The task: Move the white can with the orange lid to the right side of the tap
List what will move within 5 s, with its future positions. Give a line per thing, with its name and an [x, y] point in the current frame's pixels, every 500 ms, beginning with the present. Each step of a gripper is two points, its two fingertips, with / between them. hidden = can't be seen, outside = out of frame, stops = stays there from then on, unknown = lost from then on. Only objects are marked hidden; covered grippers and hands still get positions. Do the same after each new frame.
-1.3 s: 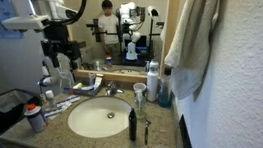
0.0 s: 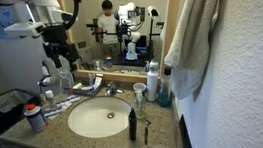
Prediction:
white can with orange lid: [36, 118] [36, 118] [36, 118] [36, 118] [34, 118] [33, 119] [34, 118] [37, 117] [46, 109] [59, 97] [79, 87]
gripper: [75, 69]/[60, 67] [55, 86]/[50, 79] [41, 96]/[42, 87] [36, 106]/[39, 95] [30, 108]/[36, 97] [24, 112]/[34, 101] [25, 112]/[31, 106] [28, 112]/[34, 106] [37, 105]/[41, 99] [51, 92]/[56, 87] [71, 82]/[75, 77]

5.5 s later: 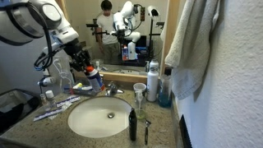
white can with orange lid: [95, 79] [106, 76] [112, 76] [118, 77] [120, 79] [123, 82] [127, 85] [128, 88] stops
gripper: [88, 74]/[91, 69] [100, 71]/[102, 66] [108, 71]/[109, 66] [114, 72]/[115, 68] [119, 75]/[118, 71] [122, 78]/[121, 74] [126, 80]/[124, 77] [128, 83]/[126, 80] [129, 84]/[126, 80] [127, 80]/[123, 74] [119, 74]/[115, 69]

